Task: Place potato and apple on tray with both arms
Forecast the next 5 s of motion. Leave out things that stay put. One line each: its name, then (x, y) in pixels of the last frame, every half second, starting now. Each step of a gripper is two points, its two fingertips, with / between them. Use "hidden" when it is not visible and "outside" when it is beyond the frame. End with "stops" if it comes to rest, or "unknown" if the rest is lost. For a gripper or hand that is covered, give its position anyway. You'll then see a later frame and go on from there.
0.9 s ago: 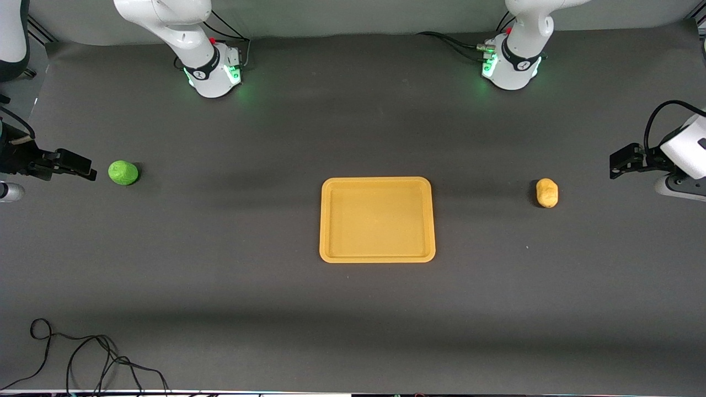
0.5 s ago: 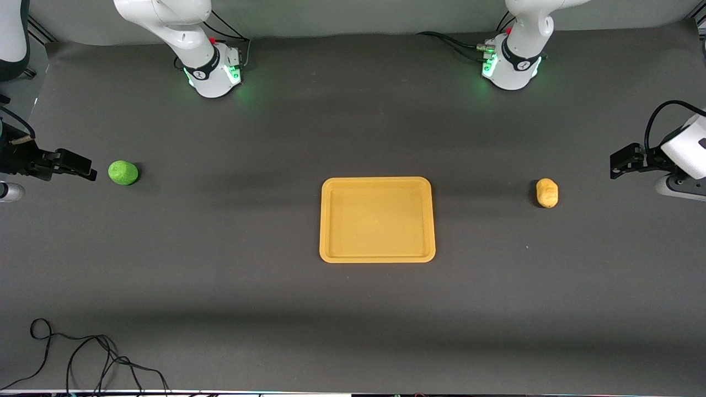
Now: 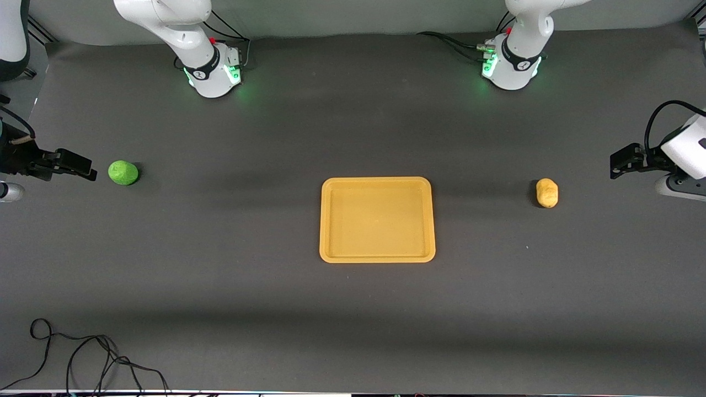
yellow potato: (547, 193) (547, 193) (547, 193) (547, 193) (534, 198) (521, 204) hidden hidden hidden hidden (409, 219)
robot's left gripper: (614, 175)/(663, 182) (604, 182)/(650, 189) (568, 191)/(605, 198) (544, 188)/(573, 193) (540, 190)/(558, 192) (526, 198)/(543, 200) (432, 197)/(450, 197) (410, 204)/(427, 204) (407, 213)/(431, 213) (435, 238)/(470, 237) (567, 220)/(610, 223)
robot's right gripper: (53, 177)/(94, 177) (53, 177)/(94, 177) (54, 177)/(95, 177) (55, 177)/(96, 177) (39, 177)/(80, 175) outside/(35, 145) (24, 135)/(57, 133) (62, 156)/(91, 154) (90, 167)/(117, 167) (108, 174)/(133, 173) (114, 175)/(135, 173)

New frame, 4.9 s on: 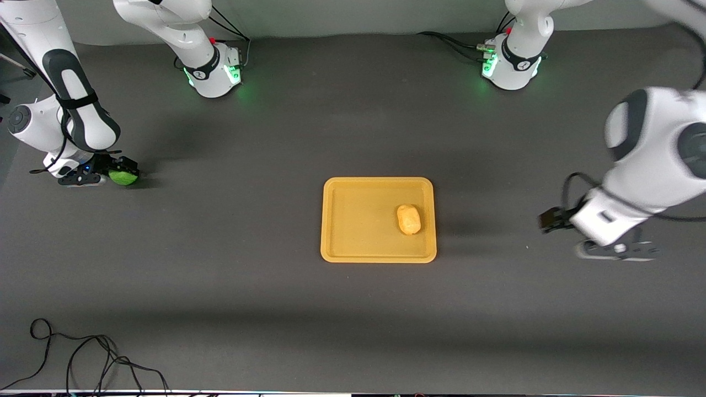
green apple: (124, 172) (101, 186) (69, 197) (113, 207) (247, 214) (365, 207) (367, 222) (367, 230) stops
robot's left gripper: (547, 229)/(588, 231) (601, 193)/(650, 198) (609, 178)/(656, 186) (606, 162)/(652, 168) (607, 173)/(653, 179) (610, 175)/(656, 181) (611, 175)/(655, 181) (613, 169)/(657, 175) stops
robot's right gripper: (112, 174)/(136, 173) (106, 186)/(124, 184) (49, 202)/(73, 197) (82, 213)/(111, 208) (234, 214)/(262, 217) (353, 205)/(377, 210) (357, 225)/(378, 230) (354, 230)/(375, 235) (347, 211)/(380, 219) (261, 183)/(301, 193) (130, 176)/(169, 181)

